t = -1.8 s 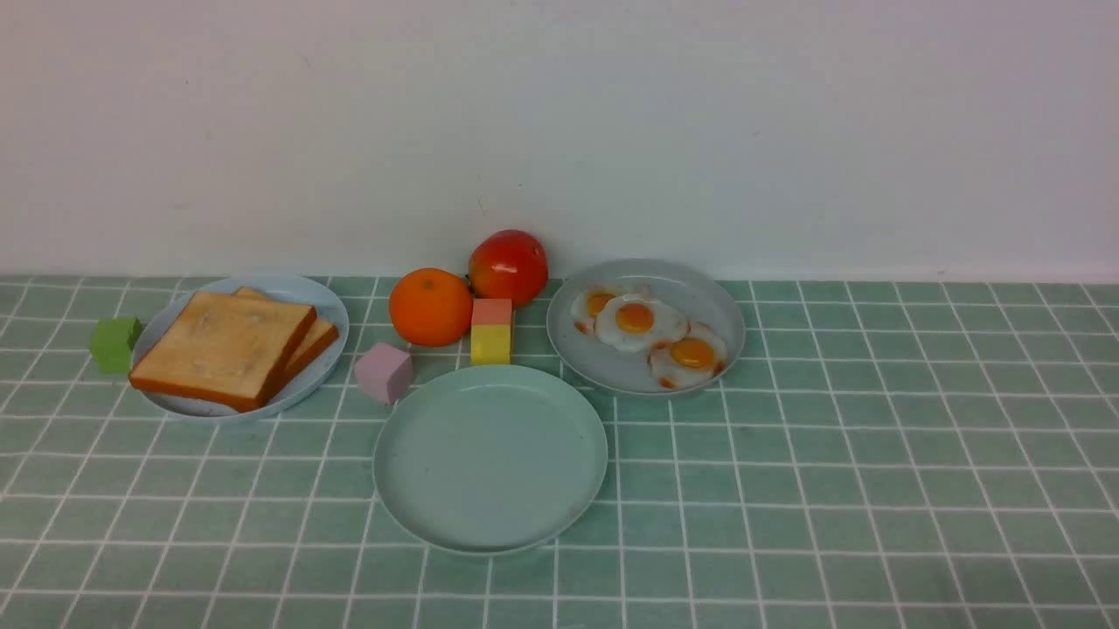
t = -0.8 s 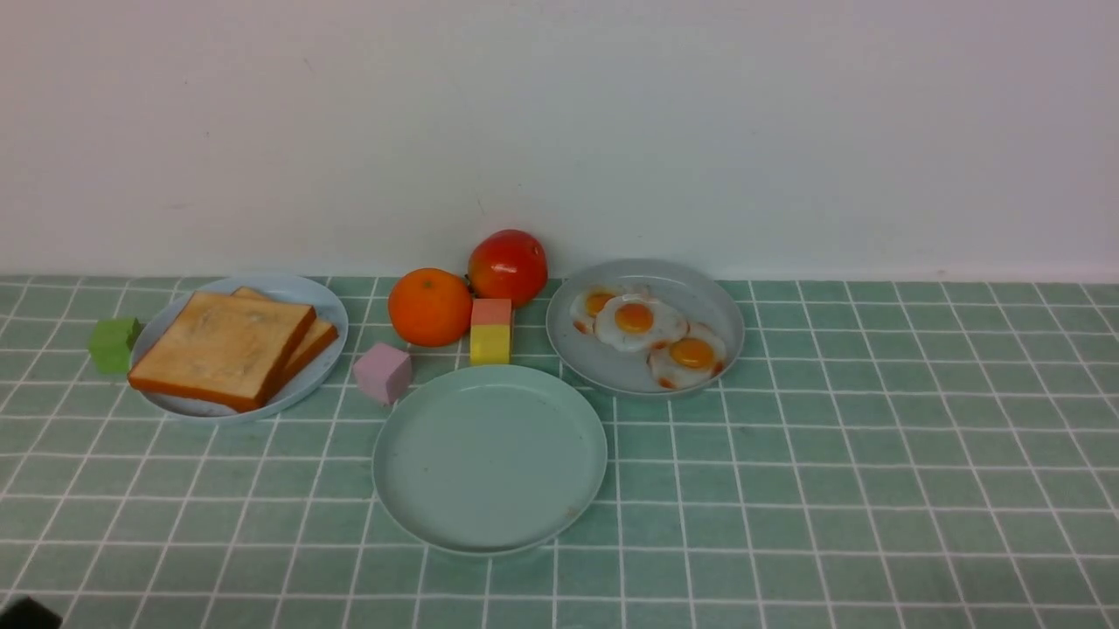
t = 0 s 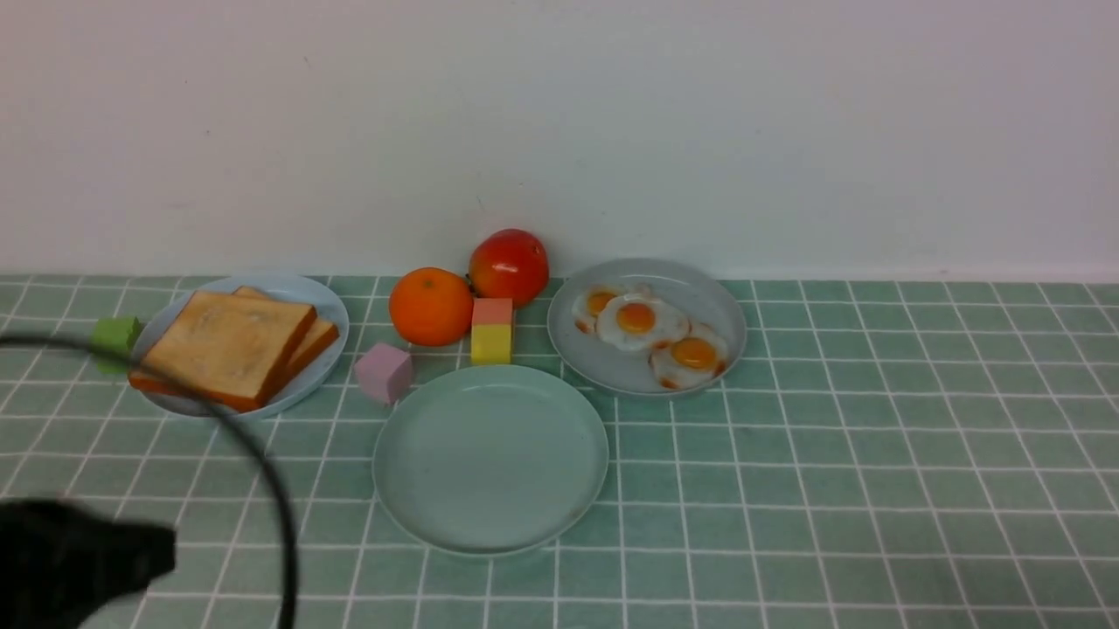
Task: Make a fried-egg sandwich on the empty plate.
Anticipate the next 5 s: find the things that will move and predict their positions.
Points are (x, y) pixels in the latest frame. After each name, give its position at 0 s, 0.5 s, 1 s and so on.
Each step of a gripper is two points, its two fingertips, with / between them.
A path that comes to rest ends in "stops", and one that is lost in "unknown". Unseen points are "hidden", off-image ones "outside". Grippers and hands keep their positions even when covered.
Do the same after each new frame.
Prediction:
toast slice: (224, 349) (224, 349) (225, 349) (227, 349) (279, 369) (365, 403) (452, 436) (489, 456) stops
robot's left gripper: (156, 560)/(156, 560) (304, 347)/(304, 347) (240, 352)/(267, 356) (252, 355)/(296, 365) (268, 356)/(273, 358) (359, 313)/(365, 315) (520, 453)/(524, 456) (513, 372)/(567, 404) (240, 374)/(240, 374) outside (63, 477)/(63, 477)
robot's right gripper: outside outside (1085, 512)/(1089, 509) (1076, 501)/(1081, 497) (1067, 497)/(1074, 493) (1066, 498)/(1075, 492) (1067, 516)/(1077, 509) (987, 446)/(1038, 418) (782, 249)/(788, 245) (697, 281)/(723, 274) (678, 283)/(709, 290)

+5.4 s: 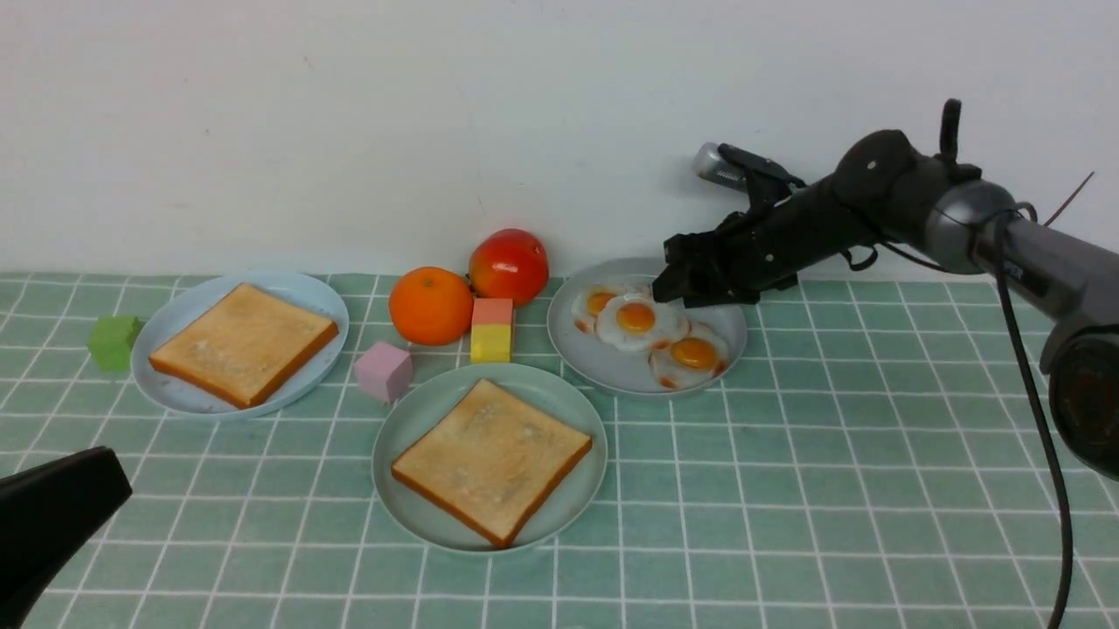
fried egg: (640, 321) (640, 321) (638, 323) (632, 326) (643, 318) (660, 278) (531, 370) (472, 430) (483, 441) (501, 456) (507, 463)
robot's left gripper: (111, 474)/(111, 474) (111, 473)/(111, 473) (111, 473)/(111, 473) (111, 473)/(111, 473) (110, 473)/(112, 473) (90, 475)/(93, 475) (76, 469)/(81, 470) (83, 446)/(88, 447) (82, 445)/(88, 446) (81, 445)/(89, 446) (239, 511)/(239, 511)
robot's right gripper: (657, 292)/(685, 297) (651, 301)/(678, 306) (651, 310)/(678, 315) (653, 314)/(668, 317) (666, 294)/(670, 294) (682, 236)/(685, 237) (554, 298)/(557, 299) (477, 383)/(480, 384) (492, 393)/(498, 395) (549, 410)/(595, 411) (772, 273)/(774, 273)

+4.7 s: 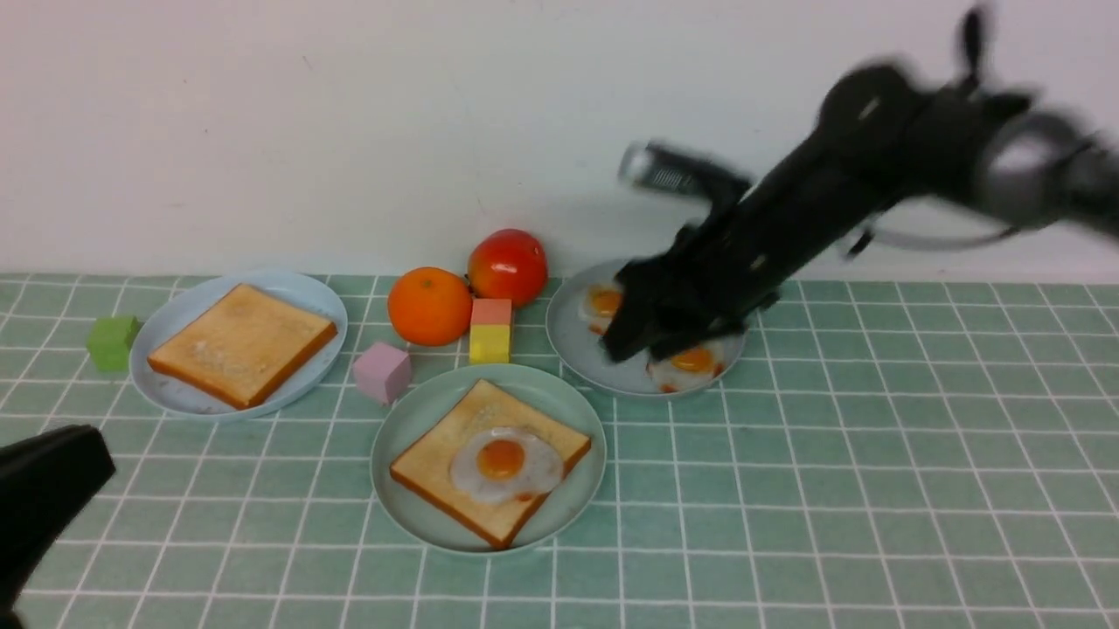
toast slice: (243, 346) (243, 346) (243, 346) (243, 346) (243, 346) (224, 314) (264, 319) (392, 380) (491, 430) (485, 440) (482, 450)
robot's left gripper: (91, 450)/(99, 452) (282, 489)/(282, 489) (273, 362)/(273, 362) (259, 346)/(291, 364) (267, 363)/(293, 381) (260, 363)/(274, 373) (273, 303)/(284, 309) (521, 422)/(531, 431) (520, 449)/(529, 457) (494, 441)/(503, 448) (521, 470)/(529, 476)
robot's right gripper: (606, 352)/(645, 351) (886, 328)/(888, 327) (1051, 492)/(1057, 488) outside outside outside outside outside outside outside outside

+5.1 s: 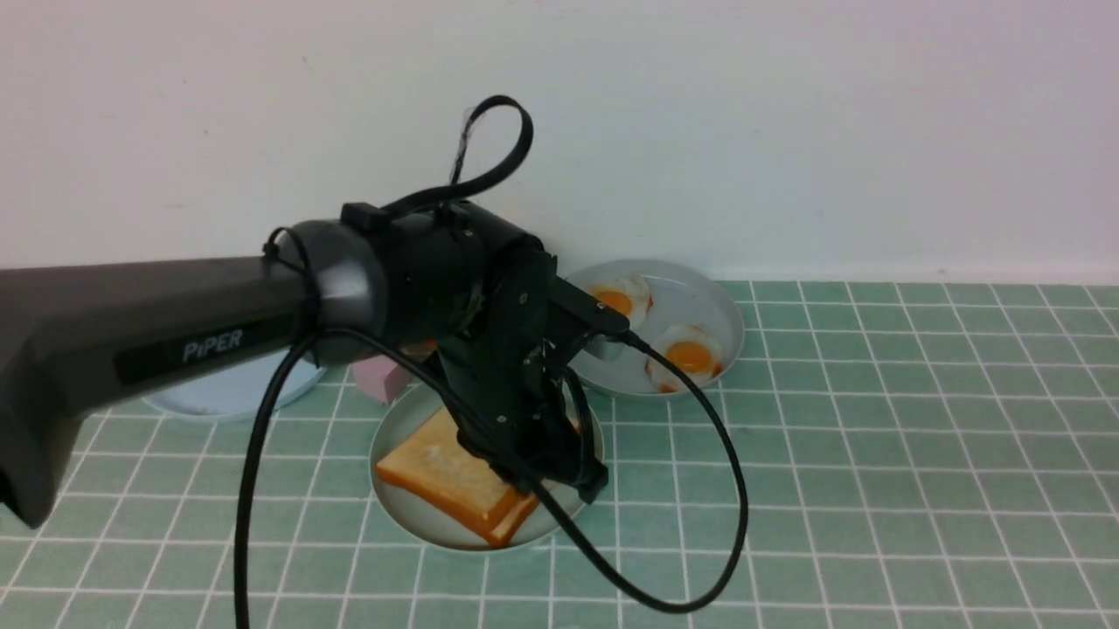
robot's left gripper: (522, 475)/(530, 481) (520, 462)/(547, 483) (545, 363)/(549, 365) (292, 404)/(292, 404) (98, 613)/(98, 613) outside outside outside outside (69, 611)/(69, 611) outside

